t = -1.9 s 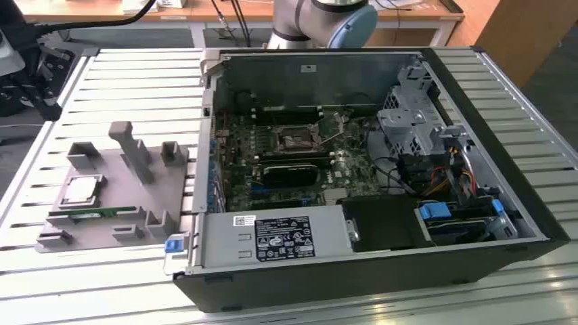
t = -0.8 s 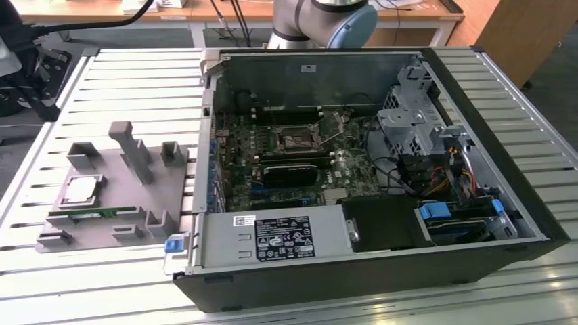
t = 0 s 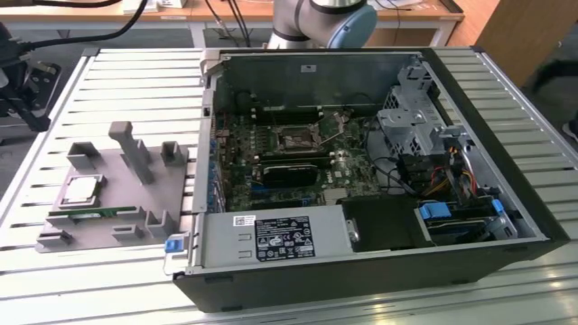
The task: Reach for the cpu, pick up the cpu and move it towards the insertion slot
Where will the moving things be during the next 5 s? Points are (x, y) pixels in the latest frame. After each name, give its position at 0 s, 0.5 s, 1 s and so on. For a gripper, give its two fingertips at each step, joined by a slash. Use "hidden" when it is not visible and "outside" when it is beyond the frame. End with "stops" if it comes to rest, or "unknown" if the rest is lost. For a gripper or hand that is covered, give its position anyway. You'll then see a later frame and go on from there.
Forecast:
black two-finger gripper: (37, 131)/(44, 130) (33, 136)/(47, 136) (27, 139)/(52, 139) (19, 142)/(60, 140) (17, 146)/(64, 144) (16, 150)/(68, 148) (14, 154)/(71, 152) (16, 158)/(73, 155) (19, 162)/(74, 159) (23, 166)/(77, 163) (26, 169)/(79, 166)

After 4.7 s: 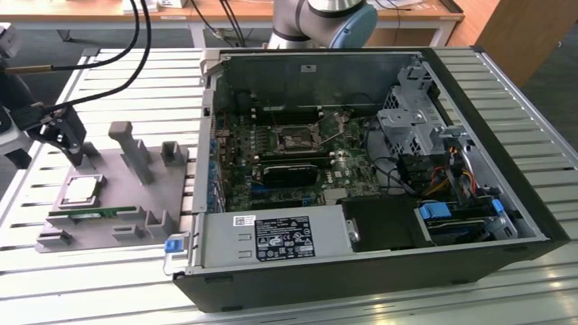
black two-finger gripper: (24, 167)/(78, 164) (27, 170)/(80, 167) (29, 172)/(83, 169) (31, 175)/(85, 171) (34, 177)/(88, 174) (37, 180)/(90, 176) (40, 183)/(92, 179) (43, 186)/(94, 181) (46, 189)/(96, 184) (49, 190)/(97, 185) (51, 190)/(97, 186)

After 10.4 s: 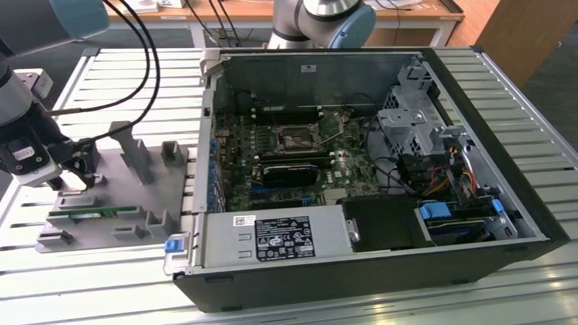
silver square CPU: (74, 181) (72, 180) (70, 178) (66, 174) (62, 170) (57, 165) (52, 159) (46, 153) (40, 145) (35, 139) (27, 131)
black two-finger gripper: (57, 189)/(91, 185) (55, 187)/(90, 183) (53, 185)/(88, 181) (50, 182)/(85, 179) (45, 178)/(81, 175) (40, 172)/(76, 169) (34, 166)/(72, 163) (27, 160)/(66, 156) (20, 153)/(60, 150) (14, 146)/(55, 144) (5, 137)/(48, 135)

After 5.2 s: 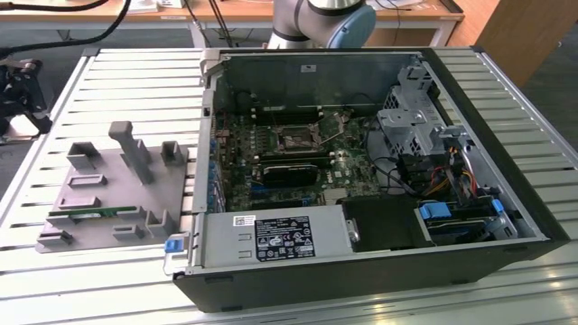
silver square CPU: (23, 127) (13, 115) (2, 102) (1, 95) (12, 94) (27, 94) (41, 93) (56, 92) (70, 91) (84, 89) (92, 87)
black two-finger gripper: (2, 134)/(45, 131) (1, 121)/(35, 119) (0, 109)/(25, 107) (0, 102)/(22, 99) (2, 100)/(35, 98) (5, 99)/(51, 97) (19, 99)/(65, 96) (34, 98)/(79, 95) (49, 97)/(93, 95) (64, 97)/(107, 94) (72, 95)/(116, 92)

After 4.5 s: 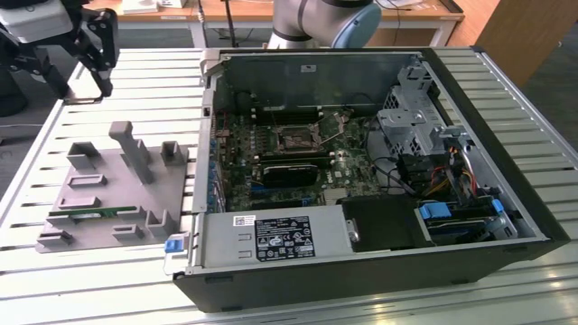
silver square CPU: (84, 89) (92, 87) (99, 85) (107, 83) (117, 81) (128, 78) (139, 75) (151, 72) (163, 70) (175, 67) (187, 65)
black two-finger gripper: (64, 97)/(107, 94) (72, 95)/(116, 92) (79, 93)/(123, 90) (87, 91)/(130, 88) (98, 88)/(140, 86) (108, 85)/(149, 83) (119, 81)/(159, 79) (132, 79)/(171, 76) (144, 76)/(183, 74) (157, 74)/(194, 72) (169, 71)/(206, 69)

